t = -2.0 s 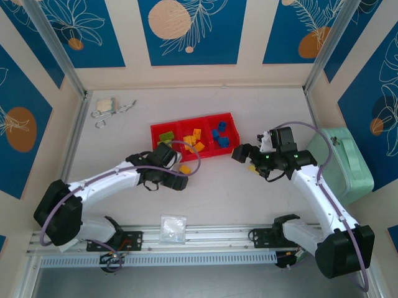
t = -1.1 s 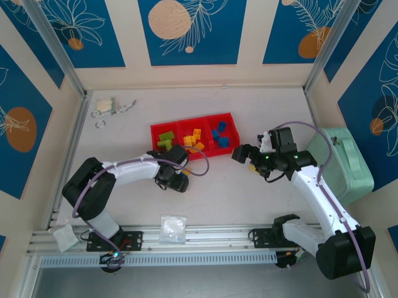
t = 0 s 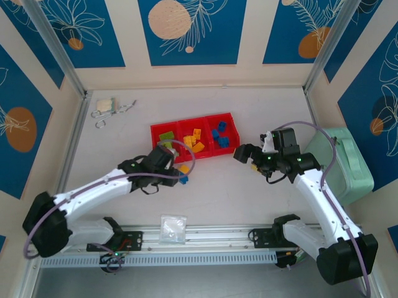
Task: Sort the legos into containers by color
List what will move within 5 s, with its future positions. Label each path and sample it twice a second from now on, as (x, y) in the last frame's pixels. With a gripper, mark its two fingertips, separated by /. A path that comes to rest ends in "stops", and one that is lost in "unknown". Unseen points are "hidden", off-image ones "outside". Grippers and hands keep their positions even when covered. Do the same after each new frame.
robot's left gripper: (169, 175)/(175, 176) (172, 145)/(177, 145) (193, 121)/(198, 121) (195, 124)/(200, 124) (191, 127)/(200, 127) (178, 128)/(194, 130) (162, 164)/(183, 169) (170, 175)/(188, 181) (180, 173)/(194, 177) (178, 180)/(188, 183) (179, 171)/(186, 173)
robot's right gripper: (236, 156)/(252, 166) (239, 154)/(255, 165) (242, 158)/(259, 168) (242, 155)/(260, 166) (238, 157)/(256, 167) (237, 156)/(255, 166) (228, 158)/(246, 167) (224, 154)/(243, 162) (230, 153)/(248, 162) stops

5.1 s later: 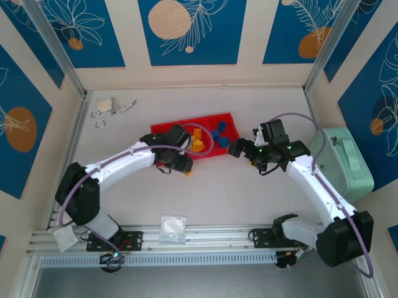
yellow lego brick: (186, 169) (186, 169) (186, 169) (186, 169) (186, 169) (186, 169) hidden hidden hidden hidden (196, 135)
robot's left gripper: (180, 165)/(188, 168) (212, 117)/(220, 119) (218, 122)/(228, 124) (205, 121)/(222, 125) (168, 167)/(189, 168) (170, 174)/(190, 166) (177, 174)/(191, 166) (178, 173)/(183, 170) (186, 126)/(192, 123) (194, 128)/(202, 125) (176, 128)/(194, 124)
robot's right gripper: (231, 152)/(249, 161) (252, 142)/(269, 154) (260, 147)/(277, 160) (257, 150)/(273, 162) (244, 153)/(260, 165) (234, 155)/(251, 163) (237, 156)/(255, 164) (240, 155)/(257, 163) (240, 150)/(258, 159) (248, 158)/(266, 168) (246, 157)/(264, 167)

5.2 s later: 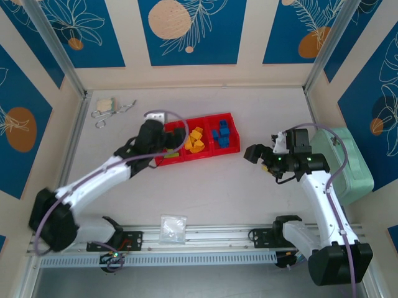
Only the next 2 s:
robot's left gripper: (163, 131)/(182, 130) (106, 153)/(133, 151) (111, 155)/(135, 157) (117, 145)/(139, 147) (116, 141)/(138, 142)
robot's right gripper: (246, 156)/(263, 167) (244, 154)/(263, 160) (255, 154)/(276, 155) (257, 146)/(277, 148) (250, 139)/(270, 138)

